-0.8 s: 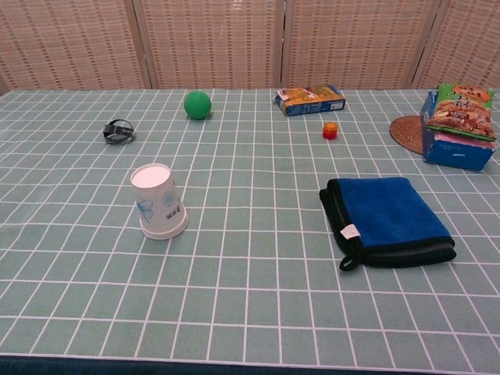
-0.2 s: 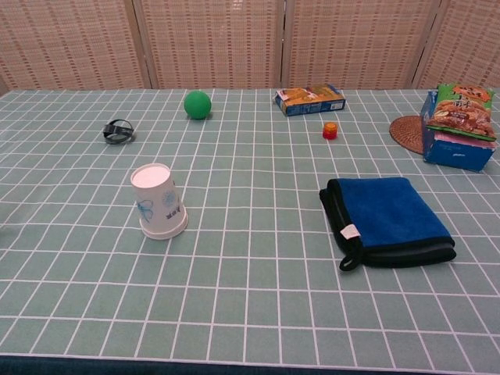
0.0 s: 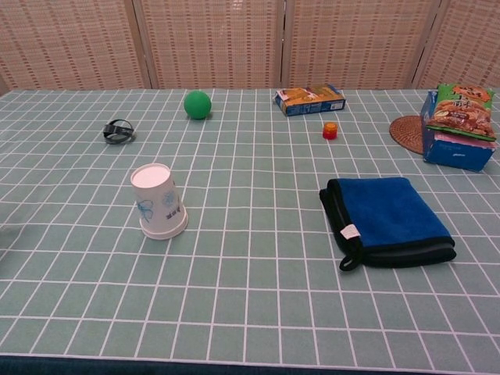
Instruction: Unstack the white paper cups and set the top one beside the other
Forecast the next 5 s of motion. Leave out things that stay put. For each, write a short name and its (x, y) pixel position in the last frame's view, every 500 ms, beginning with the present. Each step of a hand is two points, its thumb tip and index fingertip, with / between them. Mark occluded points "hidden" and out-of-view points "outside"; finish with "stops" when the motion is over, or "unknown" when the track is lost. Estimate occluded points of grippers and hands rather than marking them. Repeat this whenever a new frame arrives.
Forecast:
silver robot hand: outside (38, 180)/(82, 123) (69, 188)/(109, 137) (99, 195)/(135, 149) (116, 200)/(149, 155) (131, 202)/(160, 160) (135, 196)/(161, 158) (132, 194)/(156, 161) (135, 192)/(155, 165) (137, 190)/(154, 168) (134, 182)/(152, 160)

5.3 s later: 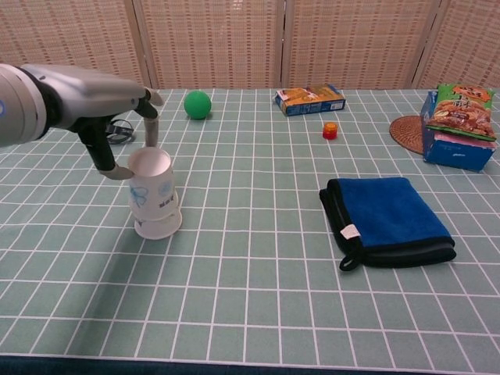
white paper cup with blue flowers: (153, 184) (148, 155) (121, 122) (79, 137) (66, 158) (60, 179) (66, 193) (71, 202) stops
silver robot hand: (133, 174)/(151, 152) (123, 144)/(144, 118) (93, 109)/(113, 83) (48, 126)/(69, 99) (33, 149)/(55, 122) (29, 170)/(49, 145) (36, 185)/(56, 161) (44, 193)/(63, 170) (44, 194)/(70, 154) outside outside

